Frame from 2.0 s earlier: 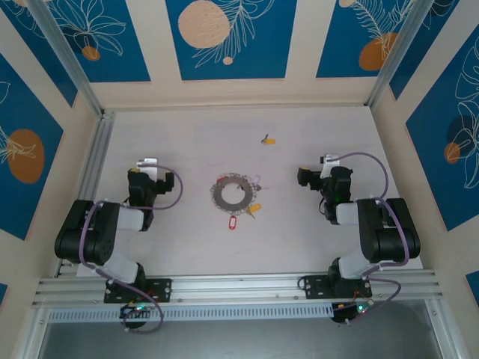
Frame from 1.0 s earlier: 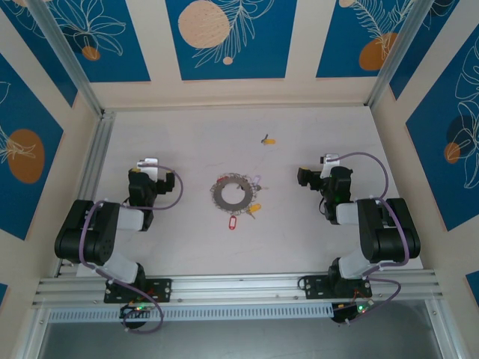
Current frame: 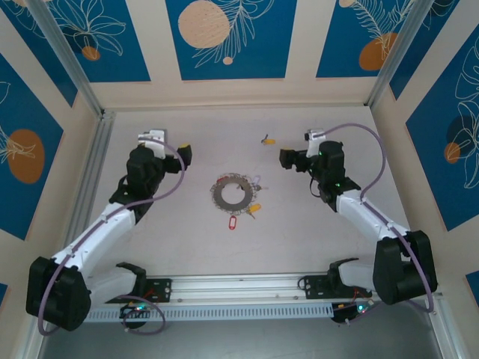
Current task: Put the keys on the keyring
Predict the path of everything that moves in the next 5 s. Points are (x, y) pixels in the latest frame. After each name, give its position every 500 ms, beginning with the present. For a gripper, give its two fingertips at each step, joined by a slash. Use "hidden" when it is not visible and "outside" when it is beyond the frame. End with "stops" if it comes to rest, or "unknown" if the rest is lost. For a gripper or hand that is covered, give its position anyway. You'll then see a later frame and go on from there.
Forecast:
robot's left gripper: (156, 144)/(184, 145) (198, 170)/(213, 171) (217, 176)/(225, 178) (221, 179)/(224, 180) (220, 181)/(224, 182) (220, 183)/(220, 183) (222, 181)/(222, 181) (222, 204)/(222, 204) (220, 206)/(222, 207) (218, 206)/(219, 207) (216, 200)/(216, 200)
robot's right gripper: (284, 150)/(309, 147) (251, 193)/(267, 186) (247, 196)/(260, 189) (245, 198)/(258, 191) (244, 196)/(258, 190) (245, 194)/(258, 186) (248, 196)/(261, 186) (250, 205)/(263, 196) (250, 203)/(264, 194) stops

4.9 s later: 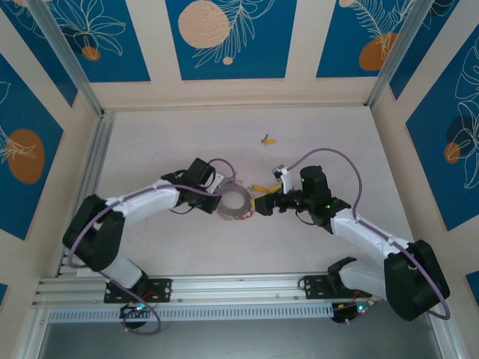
metal keyring disc with keys: (234, 200) (234, 213) (227, 223) (225, 225) (233, 222) (239, 221) stops
robot's left gripper: (216, 204)/(216, 204) (220, 195)/(220, 195) (231, 201)/(231, 201) (234, 203)/(234, 203) (237, 210)/(237, 210) (237, 210)/(237, 210) (237, 210)/(237, 210) (238, 212)/(238, 212) (238, 212)/(238, 212) (238, 211)/(238, 211) (237, 206)/(237, 212)
robot's right gripper: (252, 201)/(266, 192) (250, 207)/(256, 195) (244, 205)/(244, 198) (239, 218)/(238, 214) (238, 213)/(238, 210) (238, 217)/(237, 213) (241, 221)/(239, 210) (241, 215)/(241, 205) (237, 216)/(237, 213) stops

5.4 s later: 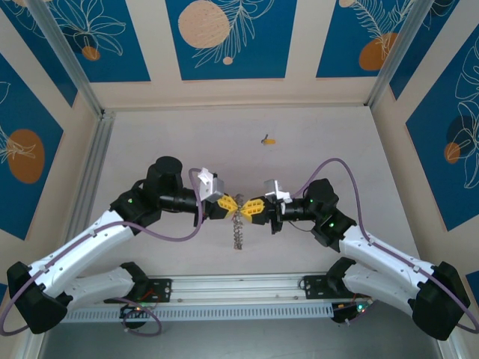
metal keyring disc with keys: (238, 221) (234, 225) (235, 220) (235, 215) (234, 209) (234, 209) (234, 208) (240, 206) (252, 202) stops
robot's left gripper: (237, 209)/(237, 209) (238, 209)/(238, 210) (238, 208)/(238, 208) (233, 197)/(233, 197) (230, 188)/(230, 188) (229, 187)/(229, 187) (229, 188)/(229, 188) (227, 194)/(227, 194) (234, 200)/(234, 200) (226, 197)/(233, 203) (221, 195)/(229, 200)
robot's right gripper: (241, 211)/(241, 211) (240, 211)/(240, 210) (241, 210)/(241, 209) (245, 209)/(248, 191) (242, 210)/(247, 193) (239, 209)/(243, 196) (241, 202)/(242, 199) (251, 208)/(260, 196) (271, 196)/(283, 191) (267, 206)/(277, 202) (254, 218)/(261, 215)

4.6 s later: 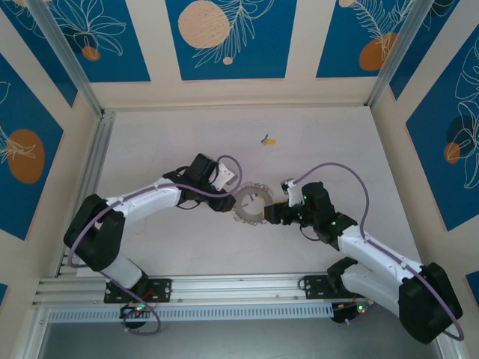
metal keyring disc with keys: (253, 203) (251, 203) (250, 204) (251, 204) (251, 204) (249, 204) (249, 204) (249, 204) (248, 206) (245, 208) (236, 213)
robot's left gripper: (226, 197)/(233, 203) (221, 194)/(228, 199) (223, 192)/(230, 197) (222, 191)/(229, 196) (221, 190)/(228, 194) (221, 190)/(228, 194) (220, 189)/(227, 193) (220, 189)/(227, 193) (220, 189)/(227, 193) (219, 188)/(226, 193) (214, 183)/(220, 189)
robot's right gripper: (263, 209)/(274, 205) (255, 218)/(262, 215) (257, 220)/(264, 217) (251, 220)/(255, 218) (254, 224)/(259, 221) (249, 225)/(254, 222) (253, 219)/(258, 216) (254, 224)/(258, 222) (254, 225)/(257, 224) (256, 223)/(257, 223) (243, 211)/(243, 211)

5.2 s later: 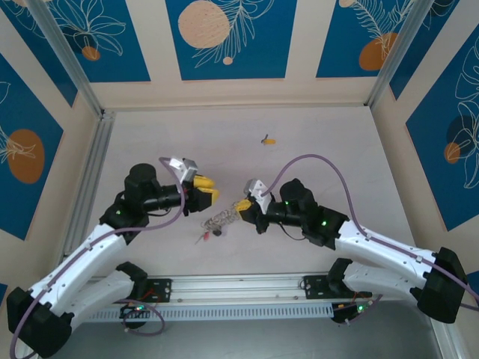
metal keyring disc with keys: (225, 218) (218, 215) (216, 218) (224, 221) (225, 221) (228, 226) (228, 226) (229, 225) (232, 227) stops
robot's left gripper: (214, 184)/(219, 192) (222, 197)/(221, 206) (224, 204)/(223, 210) (229, 210)/(228, 214) (229, 212)/(229, 212) (229, 208)/(229, 214) (232, 210)/(232, 214) (230, 211)/(230, 211) (229, 207)/(229, 207) (231, 215)/(231, 215) (231, 217)/(231, 217)
robot's right gripper: (236, 208)/(237, 207) (233, 200)/(233, 199) (232, 208)/(232, 208) (232, 206)/(232, 206) (232, 207)/(232, 207) (236, 211)/(236, 211) (236, 211)/(236, 211) (236, 210)/(236, 210) (244, 216)/(245, 206) (241, 214)/(242, 206) (236, 218)/(237, 210)

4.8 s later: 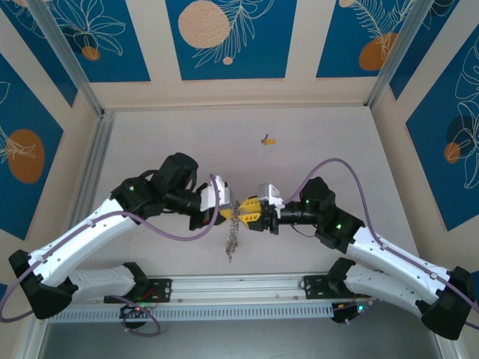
robot's left gripper: (231, 217)/(231, 217) (231, 217)/(231, 217) (231, 216)/(231, 216) (227, 210)/(227, 219) (229, 208)/(230, 219) (234, 205)/(234, 214) (238, 205)/(238, 212) (238, 207)/(238, 212) (238, 209)/(238, 209) (234, 210)/(234, 210) (231, 220)/(231, 220)
robot's right gripper: (239, 217)/(239, 209) (234, 219)/(235, 212) (233, 218)/(233, 215) (240, 213)/(240, 213) (242, 213)/(242, 212) (242, 212)/(242, 212) (241, 213)/(241, 212) (241, 211)/(241, 211) (241, 210)/(241, 209) (256, 210)/(260, 193) (259, 187)/(267, 176)

